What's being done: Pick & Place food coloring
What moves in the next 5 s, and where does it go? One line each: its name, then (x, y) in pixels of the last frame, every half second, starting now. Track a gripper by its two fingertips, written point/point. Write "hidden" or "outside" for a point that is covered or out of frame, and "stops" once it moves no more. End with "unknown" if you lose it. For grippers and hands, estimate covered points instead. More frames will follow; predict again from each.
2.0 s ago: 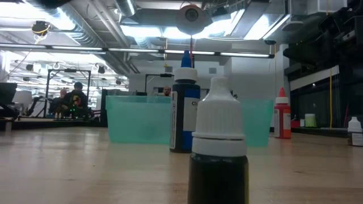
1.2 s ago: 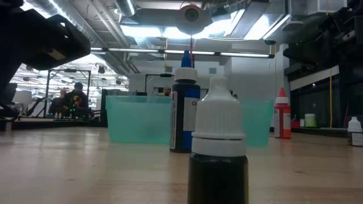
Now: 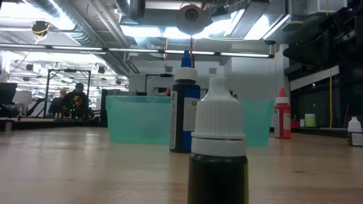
small dark bottle with white cap and yellow label: (218, 146) (218, 146) (218, 146) (218, 146) (218, 146) (218, 146) (218, 146) (218, 146) (218, 146) (219, 146) (215, 59)
small dark dropper bottle: (138, 8) (142, 92) (145, 123) (146, 127) stops
robot's left gripper: outside (146, 88)/(145, 88) (144, 111)/(144, 111) (144, 112)/(143, 111) (158, 70)/(158, 66) outside outside (215, 63)/(192, 19) (222, 96)/(200, 67) (230, 118)/(220, 109) (213, 72)/(209, 64)

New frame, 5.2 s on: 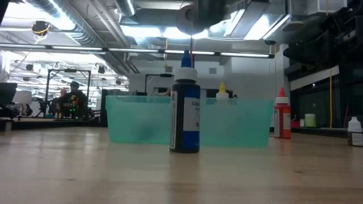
small dark bottle with white cap and yellow label: (211, 2) (147, 0) (164, 75) (164, 115) (163, 119) (161, 123) (160, 127) stops
robot's left gripper: outside outside (166, 69)/(165, 68) (165, 100)/(163, 100) (162, 110)/(160, 110) (164, 120)/(163, 121) (166, 109)/(162, 109) (161, 38)/(158, 35) (145, 54)/(146, 51) (159, 92)/(160, 90) (165, 115)/(164, 115)

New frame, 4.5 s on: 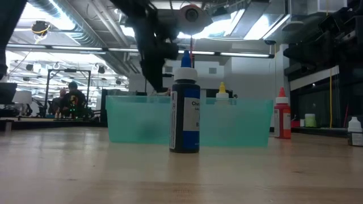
robot's left gripper: (159, 92)/(160, 90) (165, 115)/(164, 115) (163, 121)/(162, 121) (165, 123)/(164, 122) (161, 123)/(161, 123) (162, 123)/(162, 123) (162, 123)/(162, 123) (167, 119)/(167, 119) (166, 119)/(165, 119) (163, 122)/(163, 122) (164, 122)/(164, 122)

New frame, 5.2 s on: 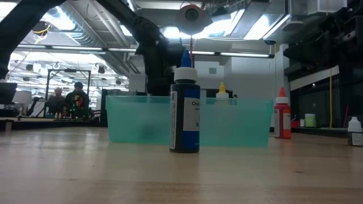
small dark dropper bottle: hidden (173, 41) (172, 41) hidden (169, 90) hidden (160, 118) (154, 124) (152, 127) stops
robot's left gripper: (165, 117)/(165, 117) (174, 59)/(174, 58) (172, 42)/(172, 39) (173, 94)/(171, 93) (165, 80)/(162, 79) (173, 80)/(172, 80) (165, 111)/(164, 111) (159, 114)/(158, 114) (160, 114)/(159, 114) (164, 111)/(164, 111) (165, 108)/(165, 108)

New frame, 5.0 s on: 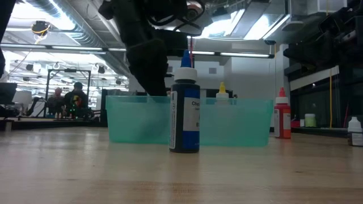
robot's left gripper: (165, 108)/(165, 108) (165, 108)/(165, 108) (165, 108)/(165, 107) (173, 104)/(174, 104) (173, 104)/(174, 104) (176, 103)/(176, 103) (180, 102)/(181, 102) (185, 100)/(186, 99) (185, 101)/(186, 100) (182, 103)/(182, 102) (162, 118)/(162, 117)

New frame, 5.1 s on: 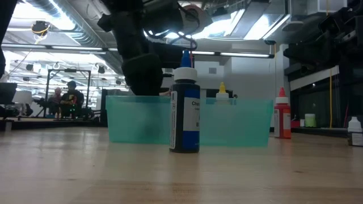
robot's left gripper: (159, 119)/(159, 119) (159, 118)/(159, 118) (169, 58)/(169, 56) (142, 42)/(142, 39) (129, 34)/(127, 28) outside outside outside outside outside outside

